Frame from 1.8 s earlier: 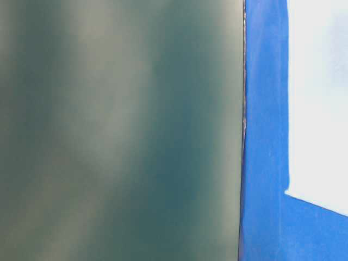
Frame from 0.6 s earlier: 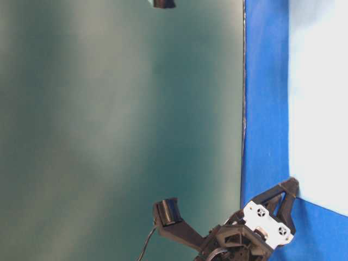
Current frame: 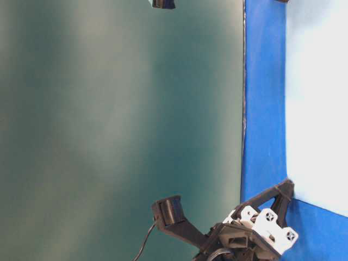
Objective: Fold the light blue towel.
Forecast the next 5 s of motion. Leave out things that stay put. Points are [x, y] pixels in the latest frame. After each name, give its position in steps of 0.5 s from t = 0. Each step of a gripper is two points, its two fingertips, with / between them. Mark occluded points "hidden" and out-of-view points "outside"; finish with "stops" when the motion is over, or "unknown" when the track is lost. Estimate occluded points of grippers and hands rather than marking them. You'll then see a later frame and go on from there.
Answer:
light blue towel: [319, 101] [307, 100] [311, 101] [328, 103] [339, 107] [341, 109] [341, 109] [341, 109] [340, 106] [339, 99] [295, 102]
left gripper: [289, 179]/[294, 184] [264, 180]/[268, 185] [278, 188]/[283, 194] [322, 207]/[326, 214] [347, 224]/[347, 232] [347, 222]/[347, 240] [325, 205]/[341, 224] [314, 193]/[341, 206] [331, 192]/[347, 200] [336, 192]/[346, 195] [271, 194]/[279, 198]

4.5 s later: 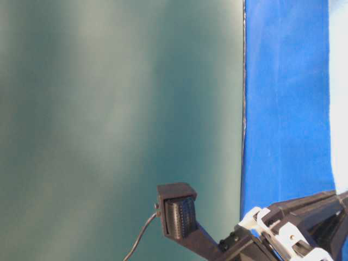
light blue towel: [339, 99] [296, 102] [252, 104] [227, 99] [230, 80] [255, 42] [257, 25] [260, 7] [291, 22] [309, 60] [310, 79]
left gripper: [337, 192]/[347, 195] [271, 194]/[280, 198] [206, 196]/[213, 201] [166, 177]/[172, 183] [162, 127]/[169, 134] [172, 36]/[181, 44] outside outside [309, 20]/[319, 26] [326, 60]/[336, 66] [343, 104]/[347, 120]
right gripper: outside outside outside outside [165, 2]/[169, 2] [159, 49]/[164, 47] outside outside [232, 83]/[235, 80] [234, 107]/[239, 103] [240, 119]/[244, 114]

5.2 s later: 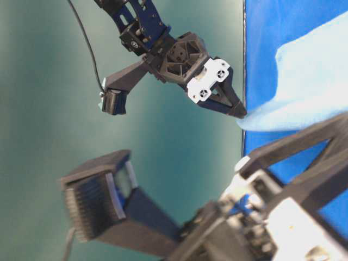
light blue towel: [310, 82] [311, 89] [312, 94] [312, 94] [312, 94] [312, 94] [311, 94] [310, 95] [305, 98] [295, 105] [306, 104]
left gripper: [347, 115]/[347, 139] [235, 197]/[239, 211] [168, 245]/[176, 253] outside outside [207, 187]/[213, 191] [244, 161]/[249, 165] [280, 135]/[284, 139] [257, 139]/[262, 143] [239, 143]/[244, 146] [273, 155]/[281, 157]
right gripper: [243, 117]/[246, 113] [213, 80]/[217, 76] [196, 58]/[200, 54] outside outside [222, 42]/[226, 38] [250, 54]/[255, 50] [278, 66]/[283, 61] [269, 60]/[273, 56] [241, 64]/[246, 60] [272, 55]/[277, 51]

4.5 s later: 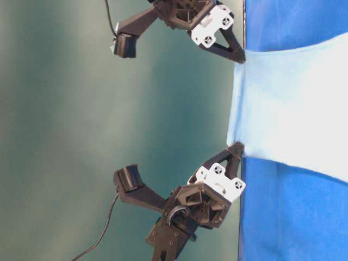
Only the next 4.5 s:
light blue towel: [295, 105] [306, 104] [317, 102] [326, 100] [326, 102] [326, 106] stops
left gripper: [239, 142]/[244, 146] [273, 155]/[281, 157] [307, 167]/[317, 167] [334, 177]/[347, 176] [315, 173]/[343, 182] [237, 195]/[262, 216] outside outside outside outside
right gripper: [241, 64]/[245, 60] [272, 55]/[277, 51] [303, 47]/[308, 42] [330, 40]/[336, 35] [313, 40]/[326, 36] [240, 21]/[251, 15] outside outside outside outside

